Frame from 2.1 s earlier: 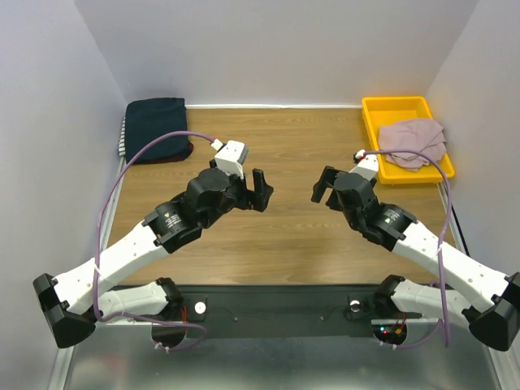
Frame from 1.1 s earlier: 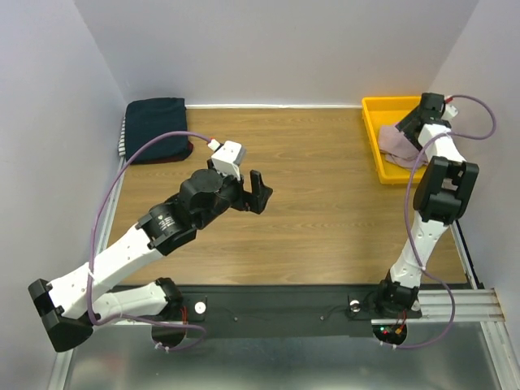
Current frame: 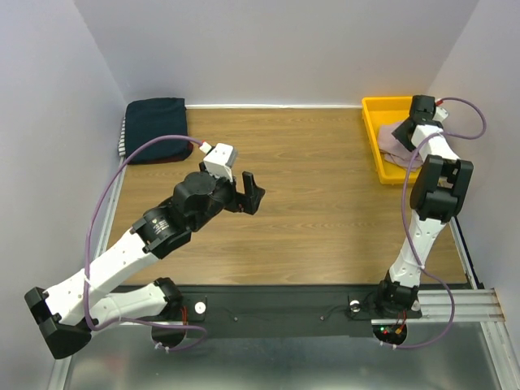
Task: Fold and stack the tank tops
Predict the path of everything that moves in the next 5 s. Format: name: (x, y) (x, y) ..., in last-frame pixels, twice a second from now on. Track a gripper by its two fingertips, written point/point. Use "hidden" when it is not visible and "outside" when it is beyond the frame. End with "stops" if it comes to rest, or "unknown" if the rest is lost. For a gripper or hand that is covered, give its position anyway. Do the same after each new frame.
pink tank top: (411, 144) (411, 144) (410, 143) (395, 131) (352, 125) (277, 196) (271, 210) (271, 210) (272, 210) (270, 203) (254, 171)
robot's left gripper: (237, 182)/(265, 191) (236, 182)/(264, 190) (236, 182)/(264, 190) (233, 181)/(261, 188) (237, 179)/(264, 185) (245, 186)/(272, 188) (227, 238)/(241, 231) (211, 250)/(226, 234) (209, 243)/(218, 233) (223, 204)/(223, 204) (188, 120)/(188, 120)
robot's right gripper: (400, 137)/(408, 146) (398, 149)/(400, 150) (405, 140)/(405, 140) (426, 92)/(426, 92) (364, 60)/(364, 60) (324, 123)/(341, 134) (281, 227)/(296, 227) (252, 241)/(266, 235) (246, 243)/(261, 236) (257, 220)/(257, 220) (323, 120)/(323, 120)

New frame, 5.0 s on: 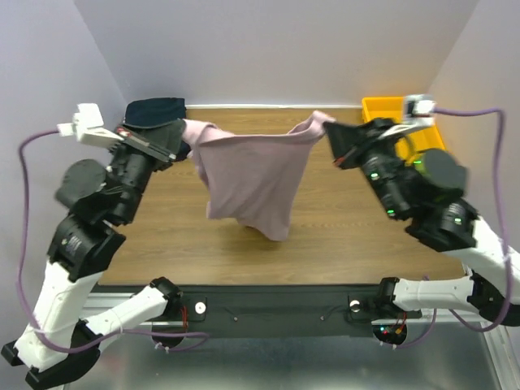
pink tank top: (253, 171) (253, 180) (264, 184) (273, 186) (273, 186) (273, 186) (273, 186) (273, 184) (273, 180) stops
robot's left gripper: (188, 120)/(188, 120) (184, 94)/(184, 94) (231, 139)/(231, 139) (219, 139)/(237, 125) (231, 200)/(245, 193) (228, 215)/(242, 207) (233, 220)/(246, 213) (241, 237)/(258, 229) (249, 232)/(258, 228) (249, 210)/(249, 209) (272, 160)/(273, 160)
robot's right gripper: (323, 120)/(323, 120) (325, 99)/(325, 99) (308, 116)/(308, 116) (300, 120)/(319, 126) (325, 194)/(332, 196) (312, 235)/(320, 237) (308, 237)/(311, 238) (306, 215)/(307, 215) (309, 204)/(309, 205) (316, 207)/(316, 207) (318, 212)/(318, 212)

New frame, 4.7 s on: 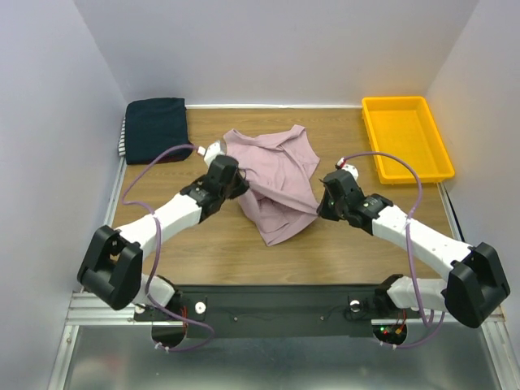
robot's left gripper: (248, 183)/(248, 183) (279, 166)/(280, 166) (264, 174)/(276, 170) (266, 211)/(279, 209) (276, 205)/(289, 204) (274, 210)/(286, 209) (276, 212)/(281, 212) (272, 209)/(275, 209) (266, 209)/(269, 209) (268, 214)/(271, 214) (270, 215)/(274, 214)
robot's right gripper: (318, 210)/(319, 210) (318, 213)/(319, 213) (319, 214)/(319, 214) (317, 213)/(317, 213) (318, 216)/(318, 216) (319, 218)/(319, 218) (319, 218)/(319, 218) (319, 218)/(319, 218) (322, 225)/(323, 225) stops

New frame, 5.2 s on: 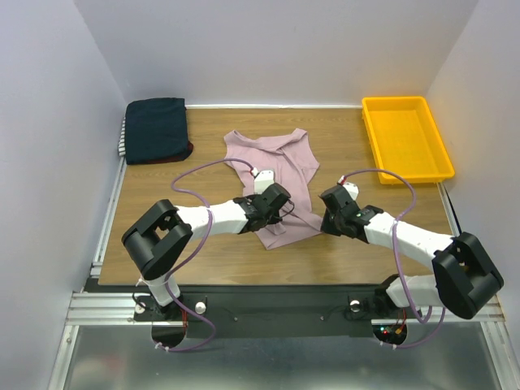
pink tank top: (277, 184) (277, 184) (277, 184) (276, 179) (278, 188) (279, 191) (277, 177) (274, 151) (281, 158) (279, 113) (280, 98)
robot's left gripper: (271, 215)/(275, 214) (272, 216)/(275, 215) (263, 212)/(265, 212) (235, 209)/(237, 208) (240, 230)/(243, 229) (246, 233)/(247, 233) (227, 214)/(228, 214) (186, 131)/(187, 130) (164, 84)/(165, 83) (207, 13)/(208, 12) (204, 59)/(204, 59)
robot's right gripper: (323, 227)/(324, 227) (323, 228)/(324, 228) (325, 227)/(325, 227) (336, 217)/(336, 217) (345, 213)/(345, 213) (344, 215)/(344, 215) (344, 208)/(345, 209) (364, 100)/(365, 100) (397, 54)/(397, 54) (339, 31)/(340, 31) (349, 68)/(350, 68)

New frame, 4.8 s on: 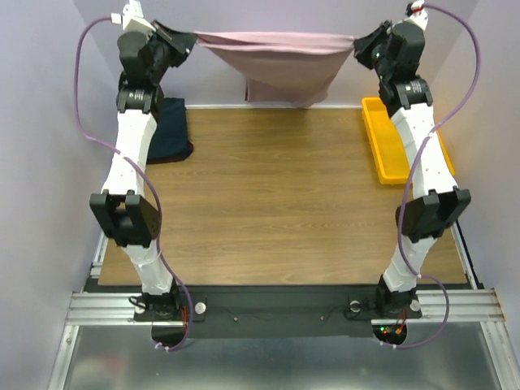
pink tank top: (280, 65) (280, 148) (280, 170) (281, 180) (281, 180) (285, 182) stops
robot's left gripper: (196, 36)/(197, 35) (226, 176)/(226, 175) (225, 222)/(225, 221) (217, 237)/(225, 229) (214, 196)/(223, 189) (231, 175)/(239, 170) (228, 171)/(236, 167) (230, 166)/(236, 163) (232, 163)/(234, 162) stops
robot's right gripper: (357, 40)/(357, 40) (336, 184)/(336, 184) (339, 226)/(339, 226) (341, 225)/(353, 235) (332, 222)/(339, 226) (342, 227)/(345, 230) (349, 225)/(352, 227) (291, 224)/(295, 225) (238, 223)/(241, 222) (242, 243)/(246, 242) (245, 242)/(248, 241)

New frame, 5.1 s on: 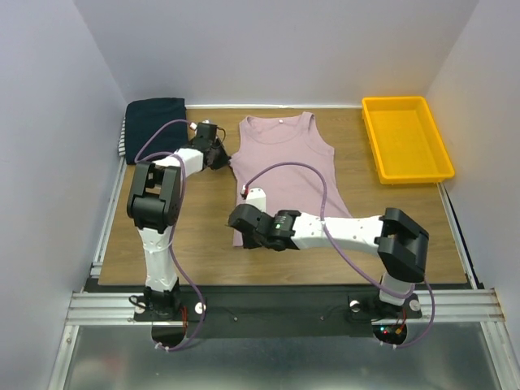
pink tank top: (286, 183) (284, 183) (283, 183) (283, 187) (281, 195) (275, 200) (273, 199) (275, 198) stops
robot's left gripper: (229, 162)/(229, 162) (227, 161)/(227, 161) (227, 160)/(227, 160) (226, 160)/(226, 160) (220, 175)/(220, 175) (208, 179)/(208, 179) (209, 172)/(209, 172) (231, 165)/(231, 165) (243, 162)/(243, 162) (247, 168)/(247, 168) (244, 164)/(253, 159)
robot's right gripper: (244, 238)/(249, 237) (232, 236)/(237, 235) (226, 241)/(234, 239) (232, 243)/(232, 243) (253, 265)/(253, 265) (240, 274)/(240, 274) (229, 269)/(229, 269) (256, 261)/(256, 261) (273, 259)/(273, 259) (277, 260)/(277, 260) (271, 257)/(281, 256)

